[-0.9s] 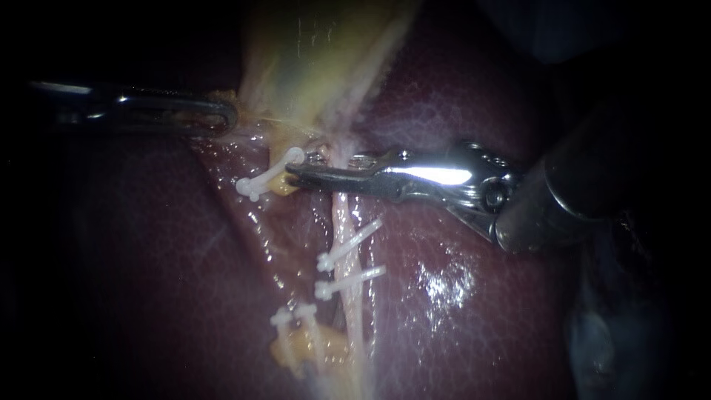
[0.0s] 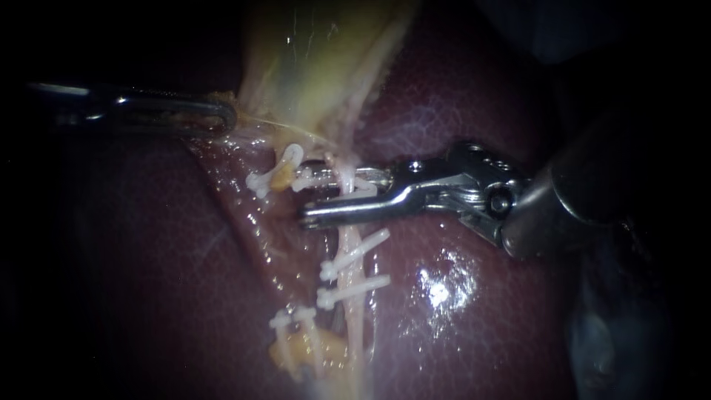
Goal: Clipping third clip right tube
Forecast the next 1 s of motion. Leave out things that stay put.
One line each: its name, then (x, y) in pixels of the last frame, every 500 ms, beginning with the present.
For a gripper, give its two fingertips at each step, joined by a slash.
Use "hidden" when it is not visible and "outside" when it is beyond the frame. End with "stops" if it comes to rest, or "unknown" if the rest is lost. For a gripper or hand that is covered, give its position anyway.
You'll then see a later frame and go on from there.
right gripper: (299, 170)/(302, 217) (292, 172)/(299, 216) (299, 182)/(297, 196)

